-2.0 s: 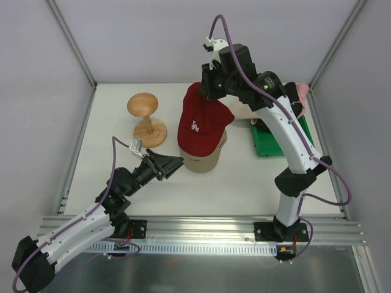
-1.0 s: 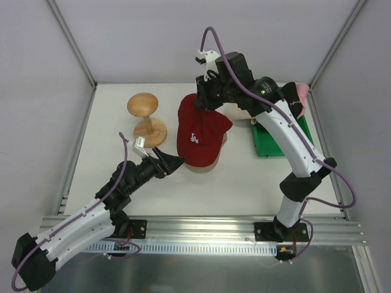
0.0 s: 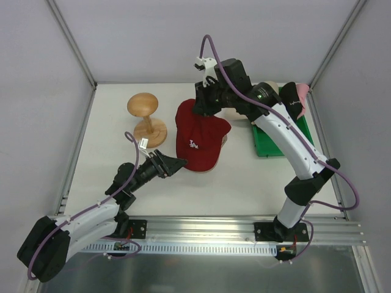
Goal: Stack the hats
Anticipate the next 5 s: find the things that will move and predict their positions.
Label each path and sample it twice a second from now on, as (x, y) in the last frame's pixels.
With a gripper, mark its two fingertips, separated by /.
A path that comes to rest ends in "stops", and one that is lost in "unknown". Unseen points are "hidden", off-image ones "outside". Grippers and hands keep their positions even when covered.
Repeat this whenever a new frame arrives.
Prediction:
robot's left gripper: (180, 161)/(186, 160) (180, 161)/(186, 160) (182, 161)/(184, 161) (182, 164)/(182, 164) (180, 169)/(181, 169) (176, 169)/(177, 168) (177, 170)/(178, 168) (180, 173)/(180, 173) (179, 176)/(181, 170) (175, 184)/(178, 177) (171, 187)/(177, 180)
robot's right gripper: (194, 110)/(196, 109) (193, 111)/(195, 110) (195, 113)/(197, 112) (198, 116)/(200, 115) (195, 113)/(206, 108) (201, 100)/(213, 96) (203, 106)/(214, 103) (201, 112)/(211, 109) (201, 112)/(212, 109) (202, 111)/(214, 107) (253, 95)/(265, 98)

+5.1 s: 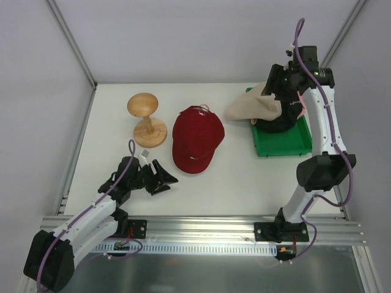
red baseball cap: (197, 139) (197, 139) (197, 139) (197, 139) (197, 139) (197, 138) (202, 137) (213, 137) stops
cream bucket hat: (255, 103) (255, 103) (255, 103) (254, 103) (255, 101) (262, 94) (267, 91) (266, 89) (233, 80) (196, 73) (180, 72)
robot's left gripper: (170, 186)/(177, 179) (168, 176)/(176, 171) (163, 156)/(173, 152) (158, 142)/(170, 136) (159, 132)/(172, 126) (167, 132)/(179, 128) (174, 132)/(185, 128) (187, 133)/(198, 129) (175, 127)/(190, 121) (162, 119)/(175, 109) (162, 115)/(168, 103)
robot's right gripper: (262, 95)/(274, 99) (265, 107)/(279, 113) (265, 109)/(278, 116) (266, 113)/(270, 116) (272, 101)/(272, 101) (283, 67)/(283, 67) (283, 66)/(283, 66) (281, 61)/(281, 61) (251, 51)/(251, 51) (211, 41)/(211, 41) (191, 37)/(191, 37)

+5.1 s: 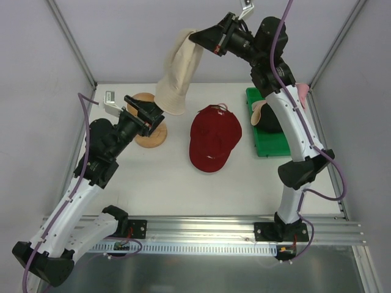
cream bucket hat: (178, 72) (169, 74) (153, 92) (147, 98) (143, 103) (142, 107) (143, 113) (144, 119) (144, 122) stops
robot's left gripper: (163, 115)/(168, 103) (155, 116)/(162, 105) (140, 114)/(151, 102) (125, 120)/(136, 107) (116, 135)/(127, 121) (106, 146)/(117, 131) (109, 146)/(121, 130) (110, 139)/(123, 123) (110, 112)/(126, 98) (120, 108)/(136, 97) (120, 108)/(135, 97)
robot's right gripper: (190, 36)/(190, 36) (177, 39)/(177, 39) (158, 62)/(158, 62) (152, 71)/(152, 71) (148, 74)/(148, 74) (144, 82)/(145, 82) (142, 99)/(147, 98) (142, 107)/(152, 104) (163, 90)/(174, 87) (233, 72)/(246, 75) (242, 83)/(255, 87)

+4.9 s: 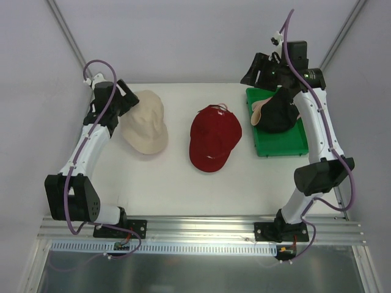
black bucket hat: (280, 110) (280, 110) (280, 110) (280, 110) (280, 110) (280, 110) (281, 110) (281, 111) (282, 107) (276, 77) (238, 50)
robot's left gripper: (121, 108)/(136, 97) (120, 109)/(135, 98) (116, 113)/(130, 100) (116, 111)/(132, 99) (116, 105)/(133, 94) (115, 98)/(133, 88) (117, 98)/(135, 89) (117, 99)/(135, 90) (117, 99)/(135, 90) (121, 101)/(138, 93) (130, 101)/(145, 93)
robot's right gripper: (242, 82)/(255, 85) (251, 86)/(264, 90) (265, 90)/(278, 96) (270, 103)/(282, 107) (288, 118)/(298, 124) (285, 123)/(292, 128) (283, 124)/(291, 130) (282, 127)/(290, 133) (285, 127)/(285, 127) (293, 82)/(293, 82) (248, 47)/(248, 47)

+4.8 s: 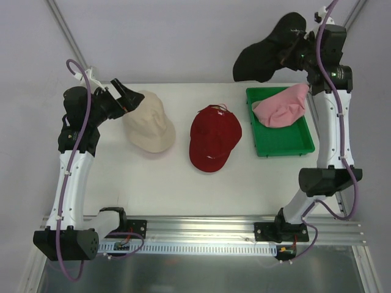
black bucket hat: (269, 51) (205, 55) (172, 75) (166, 77) (159, 79) (158, 93) (154, 106) (145, 108) (144, 115) stops
robot's left gripper: (127, 102)/(143, 94) (132, 97)/(146, 91) (142, 97)/(150, 91) (146, 98)/(148, 97) (145, 103)/(146, 102) (147, 103)/(147, 103) (132, 95)/(132, 95) (126, 113)/(126, 112) (130, 129)/(130, 129) (131, 133)/(131, 133) (128, 133)/(128, 125)
robot's right gripper: (277, 55)/(277, 55) (216, 57)/(216, 57) (180, 77)/(181, 77) (176, 77)/(176, 77) (172, 83)/(172, 83) (168, 85)/(174, 84) (170, 87)/(177, 86) (172, 95)/(180, 93) (168, 99)/(178, 97) (162, 99)/(175, 97) (161, 97)/(174, 96)

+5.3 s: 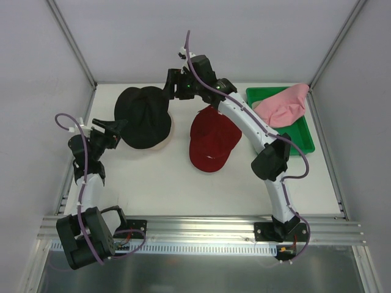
robot's left gripper: (122, 129)/(125, 120) (117, 127)/(121, 117) (116, 119)/(118, 116) (117, 117)/(117, 117) (120, 125)/(120, 125) (121, 128)/(121, 127) stops
robot's right gripper: (162, 95)/(174, 95) (161, 96)/(173, 96) (159, 98)/(170, 98) (158, 97)/(168, 97) (157, 97)/(167, 98) (164, 96)/(173, 97) (172, 104)/(183, 106) (175, 109)/(186, 112) (172, 117)/(183, 121) (177, 108)/(187, 113) (173, 108)/(184, 111)

